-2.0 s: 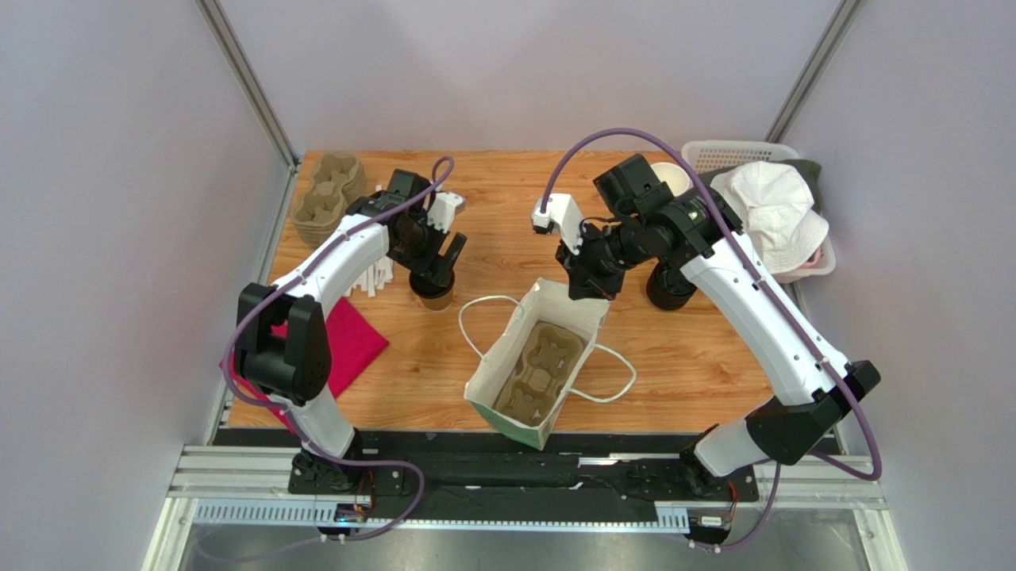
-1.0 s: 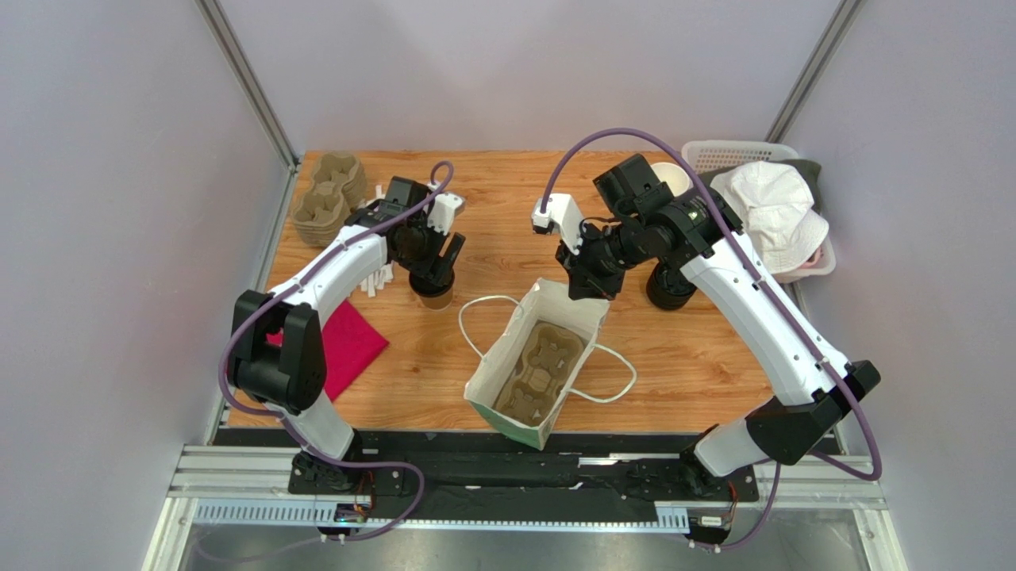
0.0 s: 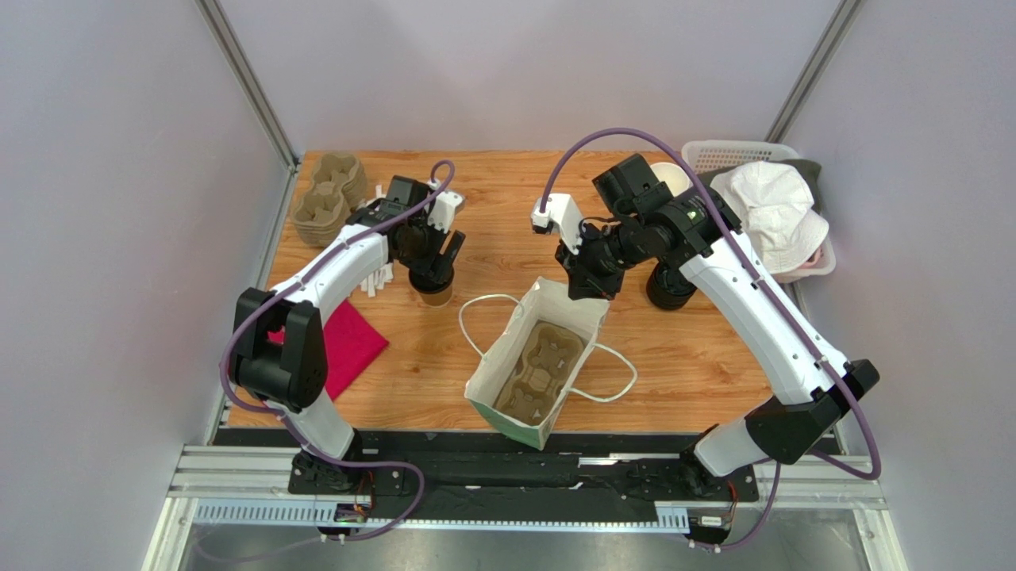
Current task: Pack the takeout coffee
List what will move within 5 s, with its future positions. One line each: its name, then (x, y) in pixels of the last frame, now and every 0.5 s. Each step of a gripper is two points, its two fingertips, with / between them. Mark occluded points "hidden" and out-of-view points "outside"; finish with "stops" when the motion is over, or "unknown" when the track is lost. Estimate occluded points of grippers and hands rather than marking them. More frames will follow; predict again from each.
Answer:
brown coffee cup with black lid: (433, 284) (438, 219) (492, 261) (549, 338) (549, 342) (546, 346) (542, 349) (536, 348) (535, 347) hidden hidden
green paper bag with white handles: (537, 362) (537, 362) (544, 357) (546, 360) (536, 369) (531, 377) (527, 384) (528, 387) (534, 382) (537, 372) (538, 360)
robot's left gripper: (418, 263)/(445, 278) (391, 207)/(423, 230) (477, 239)/(487, 301) (558, 330)/(539, 376) (563, 342)/(541, 381) (563, 355)/(542, 391) (557, 344)/(542, 385) (539, 365)/(526, 407) (538, 372)/(526, 413) (540, 371)/(529, 411) (537, 375)/(519, 412)
robot's right gripper: (571, 296)/(571, 296) (573, 295)/(573, 295) (572, 287)/(572, 287) (567, 294)/(567, 294) (568, 308)/(568, 308) (565, 325)/(565, 325) (560, 336)/(560, 336) (552, 329)/(552, 329) (559, 324)/(559, 324) (563, 329)/(563, 329) (562, 298)/(573, 257)

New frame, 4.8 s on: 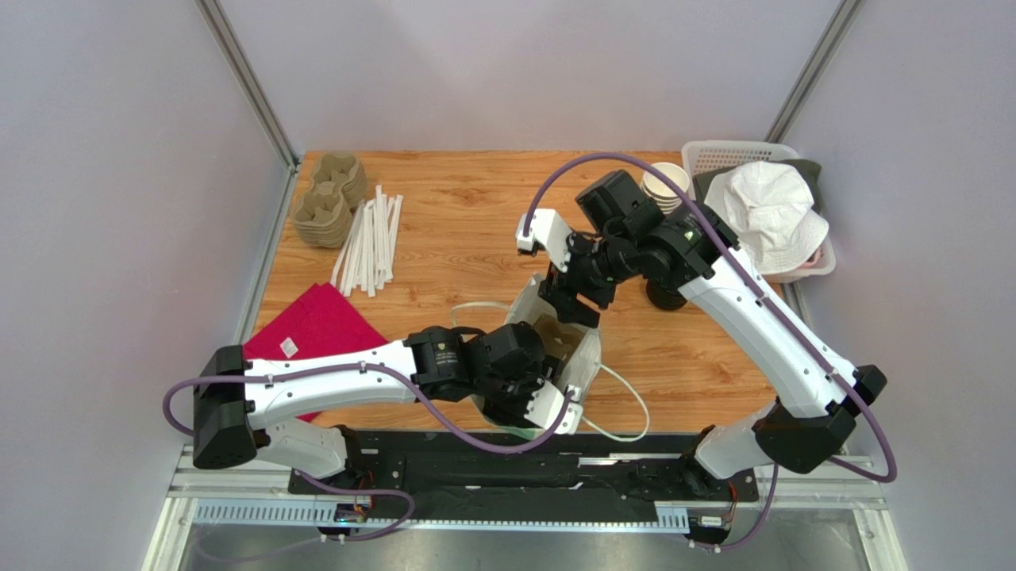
robot's left gripper: (538, 372)/(523, 410) (533, 379)/(509, 412) (528, 375)/(502, 406) (520, 363)/(496, 395) (515, 344)/(496, 379) (509, 337)/(495, 374) (509, 339)/(494, 375) (509, 338)/(495, 374) (502, 319)/(492, 357) stops
robot's right gripper: (562, 318)/(571, 282) (544, 287)/(547, 244) (535, 300)/(531, 274) (544, 291)/(544, 291) (566, 290)/(566, 290) (581, 307)/(581, 307) (577, 320)/(580, 304) (567, 308)/(568, 304) (565, 317)/(565, 317) stops

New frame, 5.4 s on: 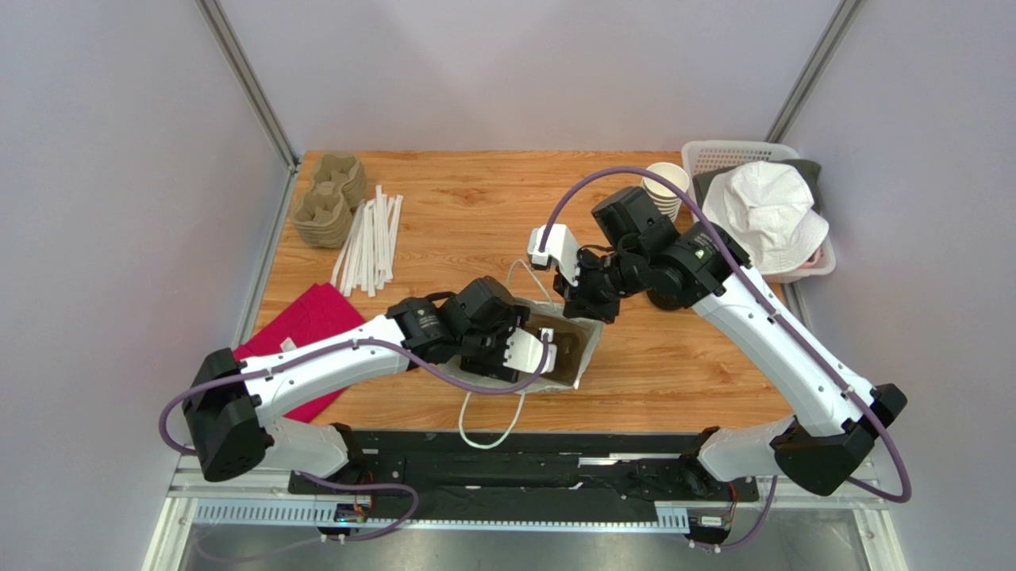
green paper bag with white handles: (525, 344) (525, 349) (525, 349) (525, 347) (526, 339) (528, 333) (535, 313) (539, 301) (540, 296) (540, 290) (541, 283)
robot's left gripper: (500, 318)/(494, 355) (498, 312)/(494, 351) (498, 310)/(493, 349) (502, 310)/(497, 347) (504, 308)/(499, 345) (505, 304)/(501, 341) (508, 292)/(505, 328) (510, 283)/(508, 317) (510, 286)/(508, 320) (513, 277)/(512, 311) (513, 272)/(511, 305)
robot's right gripper: (565, 314)/(565, 314) (565, 320)/(565, 320) (564, 324)/(564, 324) (567, 324)/(567, 324) (570, 312)/(570, 312) (569, 310)/(569, 310) (572, 284)/(572, 284) (575, 265)/(575, 265) stops

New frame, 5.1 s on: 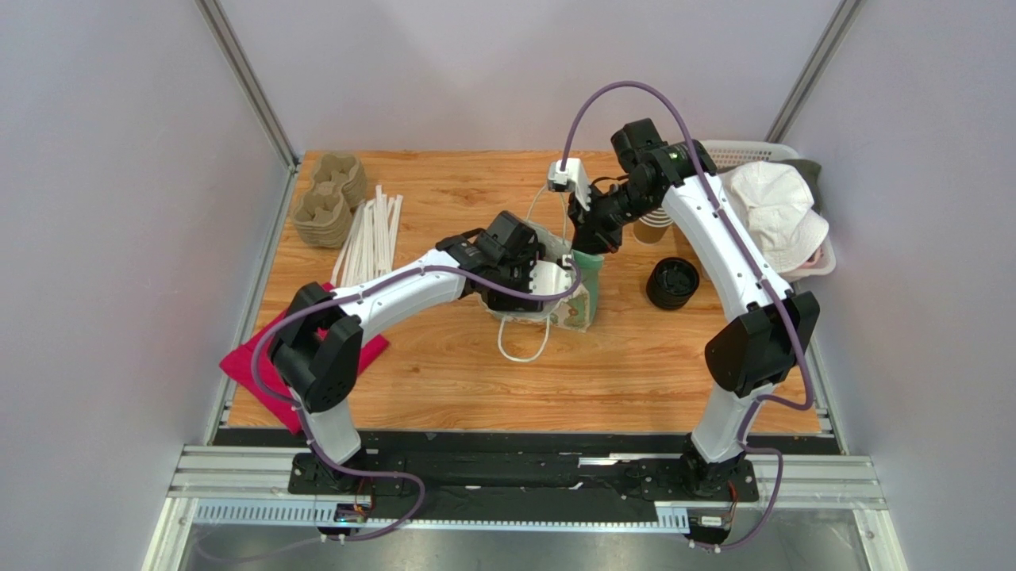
green paper bag with white handles: (541, 281) (537, 287) (531, 295) (530, 300) (529, 302) (528, 304) (526, 305) (525, 307) (524, 310) (525, 307) (528, 303)
robot's left gripper: (512, 271)/(510, 304) (504, 275)/(502, 308) (497, 282)/(496, 319) (496, 287)/(495, 325) (495, 288)/(493, 330) (495, 290)/(493, 332) (496, 287)/(494, 330) (495, 282)/(493, 326) (496, 279)/(493, 323) (491, 295)/(488, 328) (500, 270)/(499, 305)

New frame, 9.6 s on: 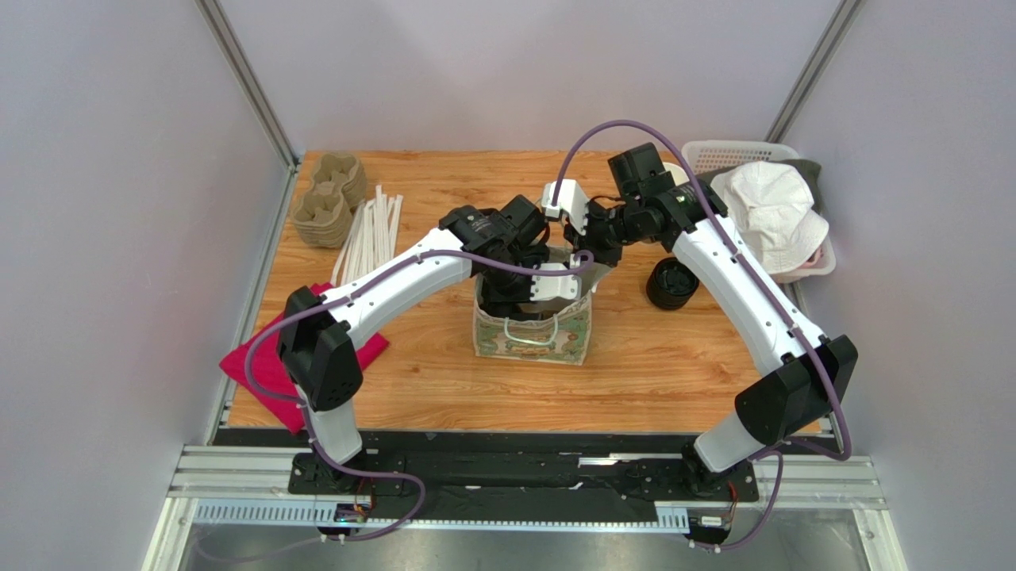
green paper bag with white handles: (537, 306) (537, 306) (535, 305) (535, 292) (535, 281) (534, 282) (535, 286) stops
robot's left gripper: (511, 285)/(506, 328) (511, 280)/(505, 324) (508, 281)/(502, 325) (503, 278)/(500, 321) (501, 279)/(498, 322) (506, 283)/(500, 317) (508, 286)/(500, 311) (503, 294)/(495, 320) (512, 224)/(516, 260) (452, 176)/(476, 195) (419, 229)/(441, 234)
robot's right gripper: (575, 257)/(575, 257) (575, 255)/(575, 255) (575, 253)/(575, 253) (566, 236)/(566, 236) (561, 233)/(561, 233) (560, 236)/(560, 236) (569, 245)/(569, 245) (573, 250)/(573, 250) stops

